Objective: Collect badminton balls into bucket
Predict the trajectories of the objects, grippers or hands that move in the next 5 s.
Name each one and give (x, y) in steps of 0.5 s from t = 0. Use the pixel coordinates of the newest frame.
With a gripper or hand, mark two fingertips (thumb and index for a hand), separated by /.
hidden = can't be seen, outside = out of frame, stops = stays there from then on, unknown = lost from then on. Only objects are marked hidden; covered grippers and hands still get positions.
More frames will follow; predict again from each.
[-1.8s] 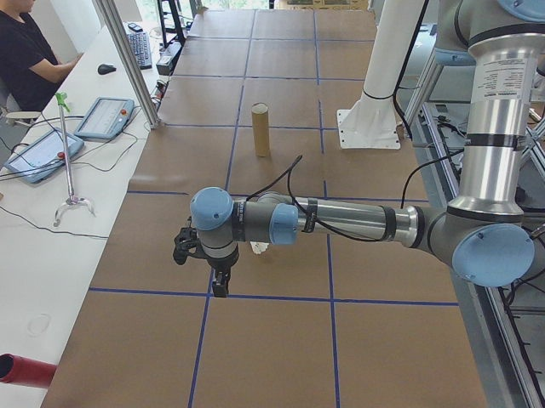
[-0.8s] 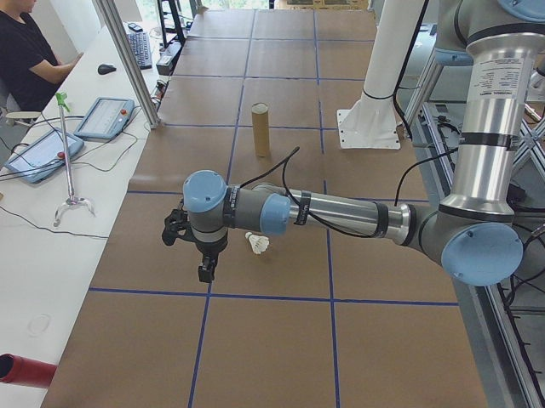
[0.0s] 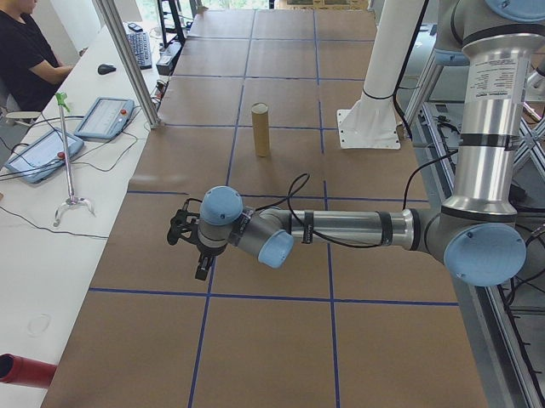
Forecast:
black gripper: (200, 280)/(205, 269) (223, 277)/(224, 264) (246, 274)/(242, 259) (264, 270)/(257, 253) (262, 258)/(257, 242) (261, 252)/(256, 236) (260, 251)/(256, 236) (259, 249)/(256, 238) (259, 246)/(257, 240) (260, 244)/(259, 237) (262, 242)/(260, 235)

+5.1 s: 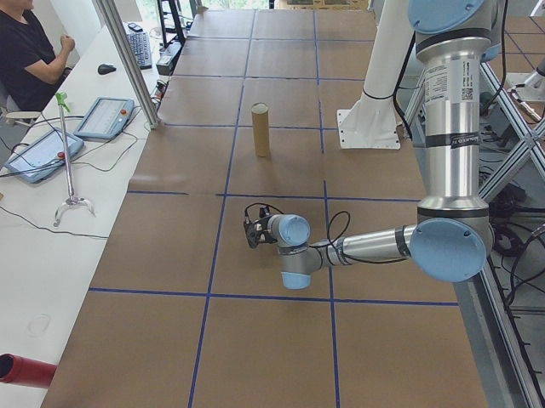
white shuttlecock: hidden hidden hidden (258, 152) (251, 131) (247, 115) (248, 105) (249, 94) (252, 90) (255, 88) (258, 92)
black gripper: (262, 241)/(261, 235) (263, 213)/(262, 206) (263, 185)/(262, 178) (261, 157)/(260, 151) (252, 134)/(253, 127) (248, 116)/(249, 111) (248, 106)/(250, 100) (249, 96)/(250, 90) (252, 91)/(253, 86) (255, 89)/(256, 84) (258, 93)/(259, 88)
hand on the left: (64, 36)/(69, 37) (35, 6)/(38, 4) (58, 25)/(62, 21) (86, 49)/(91, 44) (99, 64)/(107, 60) (106, 71)/(115, 69) (106, 71)/(115, 69) (106, 71)/(115, 69) (106, 72)/(115, 69) (93, 61)/(100, 57) (46, 15)/(40, 10)

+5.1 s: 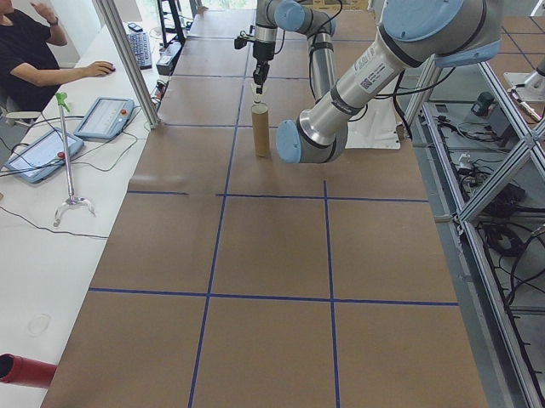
white shuttlecock: (259, 93) (259, 98) (259, 103) stops
black gripper: (259, 94)/(260, 88) (259, 95)/(260, 88) (258, 97)/(261, 88) (254, 100)/(258, 91) (232, 115)/(237, 106) (214, 130)/(217, 121) (203, 168)/(205, 159) (193, 219)/(197, 209) (205, 260)/(209, 250) (218, 301)/(221, 290) (220, 303)/(223, 292)
hand on the left: (38, 8)/(31, 3) outside outside outside outside (48, 31)/(43, 25) outside outside outside outside outside

